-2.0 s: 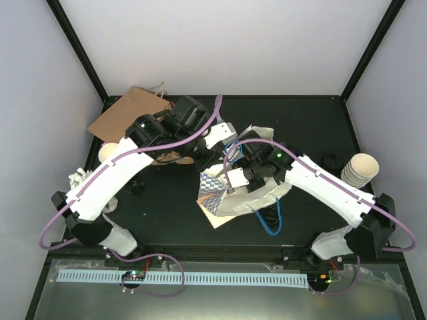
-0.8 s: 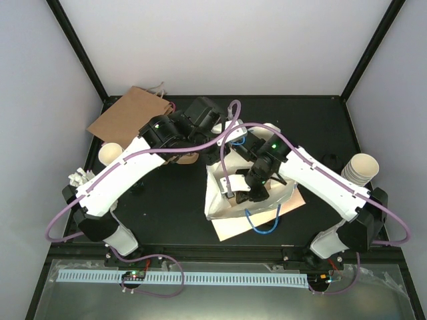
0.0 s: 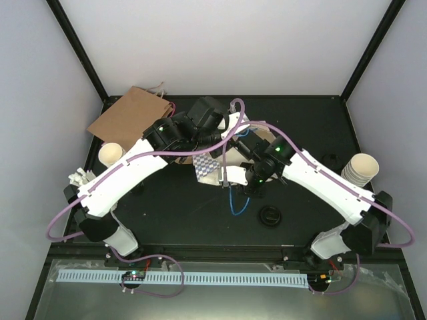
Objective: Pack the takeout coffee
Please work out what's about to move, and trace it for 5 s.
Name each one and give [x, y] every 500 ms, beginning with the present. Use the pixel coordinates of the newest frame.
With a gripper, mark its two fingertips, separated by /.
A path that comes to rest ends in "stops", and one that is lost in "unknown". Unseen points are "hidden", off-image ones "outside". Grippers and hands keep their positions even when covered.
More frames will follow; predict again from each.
blue checkered paper bag: [234, 156] [234, 151] [240, 143] [242, 129] [243, 115] [242, 113] [241, 114] [239, 116] [236, 119] [237, 128] [246, 142]
robot's left gripper: [229, 133]/[229, 133] [228, 138]/[228, 138] [225, 125]/[225, 125] [214, 107]/[214, 107] [211, 101]/[211, 101] [211, 104]/[211, 104] [209, 102]/[209, 102] [192, 97]/[192, 97] [182, 102]/[182, 102] [186, 105]/[186, 105] [214, 124]/[214, 124]
robot's right gripper: [238, 193]/[238, 193] [238, 151]/[244, 145] [287, 133]/[300, 132] [273, 149]/[285, 150] [256, 153]/[261, 154] [255, 141]/[258, 141] [257, 137]/[258, 138] [263, 143]/[263, 143] [272, 151]/[272, 151] [272, 153]/[275, 152] [277, 155]/[289, 158]

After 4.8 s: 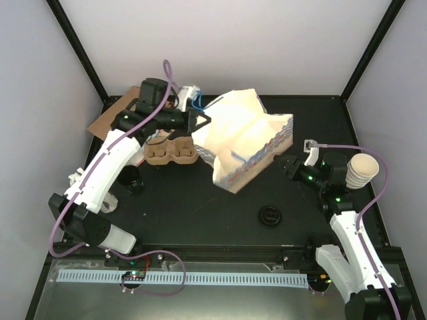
blue checkered paper bag: [244, 140] [248, 145] [250, 150] stops
brown pulp cup carrier: [171, 151] [171, 151] [171, 151] [171, 151] [171, 151] [172, 151] [172, 150] [169, 149] [166, 148] [157, 139] [151, 139]
robot's left gripper: [209, 120]/[209, 120] [220, 126]/[220, 126] [210, 116]/[228, 122] [174, 122]/[200, 130] [160, 141]/[182, 143] [180, 145]/[198, 148] [182, 147]/[200, 151] [178, 141]/[192, 144] [183, 142]/[183, 142] [170, 132]/[170, 132] [162, 129]/[162, 129]
robot's right gripper: [275, 157]/[282, 159] [287, 143]/[303, 149] [288, 144]/[309, 156] [293, 141]/[317, 152] [288, 150]/[311, 159] [286, 151]/[309, 159] stops

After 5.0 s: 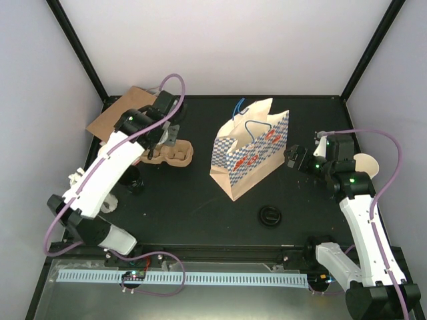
blue checkered paper bag: [250, 150] [250, 150] [250, 150] [250, 150] [250, 150] [250, 150] [250, 150] [250, 150] [250, 150] [236, 143] [236, 143]
brown pulp cup carrier: [150, 139] [162, 174] [190, 198] [194, 197] stops
robot's left gripper: [161, 130]/[162, 130] [175, 175]/[175, 175] [197, 187]/[216, 196] [176, 189]/[199, 194] [180, 189]/[201, 192] [183, 190]/[203, 195] [182, 190]/[202, 195] [181, 191]/[201, 196] [180, 193]/[200, 198] [181, 192]/[201, 197] [179, 195]/[201, 201]
robot's right gripper: [285, 152]/[307, 160] [283, 159]/[305, 168] [281, 169]/[302, 177] [274, 173]/[294, 180] [264, 185]/[284, 189] [272, 182]/[281, 185] [275, 178]/[275, 178] [270, 173]/[270, 173] [270, 175]/[271, 175] [258, 158]/[258, 158] [267, 156]/[269, 157]

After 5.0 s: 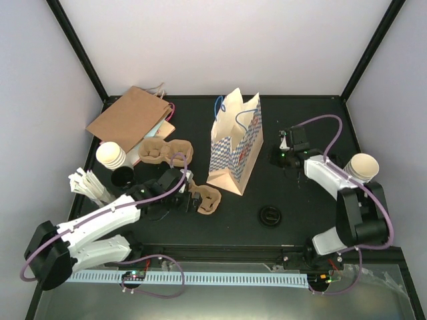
brown pulp cup carrier: [194, 197] [194, 197] [193, 198] [194, 196] [201, 199] [223, 211] [224, 211] stops
robot's left gripper: [179, 196]/[201, 201] [180, 198]/[202, 203] [181, 197]/[202, 202] [182, 191]/[203, 198] [191, 198]/[207, 203] [220, 213]/[236, 219] [213, 197]/[231, 203] [186, 197]/[204, 199] [193, 207]/[209, 209] [192, 204]/[208, 206] [190, 204]/[206, 207]
robot's right gripper: [267, 156]/[270, 157] [275, 155]/[285, 156] [277, 160]/[287, 162] [278, 159]/[288, 161] [279, 159]/[288, 161] [275, 162]/[285, 163] [259, 174]/[271, 174] [231, 204]/[244, 201] [220, 213]/[235, 210] [216, 210]/[230, 207] [220, 211]/[229, 210]

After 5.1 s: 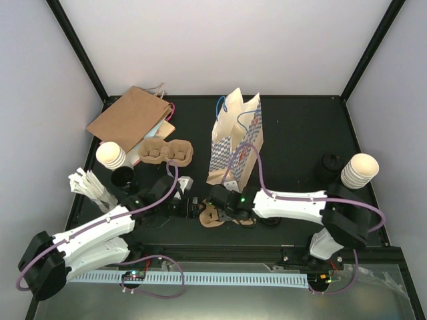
blue checkered paper bag: [236, 142] [236, 142] [236, 140] [240, 141] [240, 141] [239, 141] [231, 147] [221, 156] [218, 156] stops
brown pulp cup carrier: [228, 212] [238, 203] [258, 186] [280, 161] [294, 140] [302, 125] [302, 146] [290, 210] [280, 228] stops
robot's left gripper: [189, 204]/[205, 207] [187, 197]/[204, 200] [184, 187]/[202, 192] [194, 148]/[215, 153] [213, 122]/[235, 125] [216, 122]/[224, 123] [217, 125]/[218, 125] [207, 138]/[207, 138] [200, 135]/[200, 136] [196, 131]/[196, 131] [197, 130]/[198, 130]
robot's right gripper: [223, 210]/[230, 209] [233, 200]/[241, 199] [254, 183]/[263, 182] [276, 157]/[286, 156] [293, 134]/[304, 133] [299, 119]/[312, 118] [304, 110]/[320, 111] [296, 113]/[310, 112] [268, 167]/[283, 163] [261, 203]/[279, 199] [258, 212]/[276, 211]

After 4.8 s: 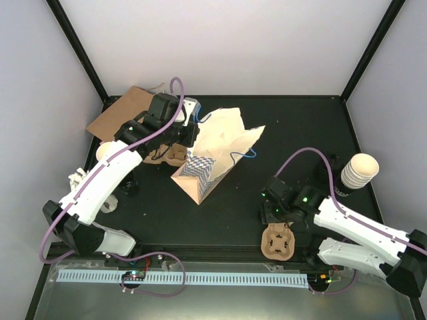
blue checkered paper bag: [216, 153] [220, 153] [219, 152] [218, 152] [215, 150] [216, 151] [218, 155] [218, 160] stops
brown pulp cup carrier: [278, 229] [278, 229] [280, 228] [277, 219] [258, 213] [227, 223] [227, 228] [227, 231] [229, 232] [229, 232] [232, 231]
robot's left gripper: [197, 131]/[197, 131] [197, 130]/[197, 130] [196, 130]/[196, 130] [197, 130]/[197, 130] [187, 126]/[187, 126] [191, 128]/[191, 128] [192, 132]/[192, 132] [191, 138]/[191, 138] [190, 143]/[190, 143] stops
robot's right gripper: [261, 215]/[278, 213] [257, 209]/[274, 208] [264, 208]/[270, 208] [271, 198]/[272, 198] [237, 198]/[238, 197] [213, 218]/[220, 207] [212, 213]/[222, 203] [219, 220]/[239, 216] [215, 227]/[235, 230] [219, 231]/[237, 234] [224, 230]/[237, 232]

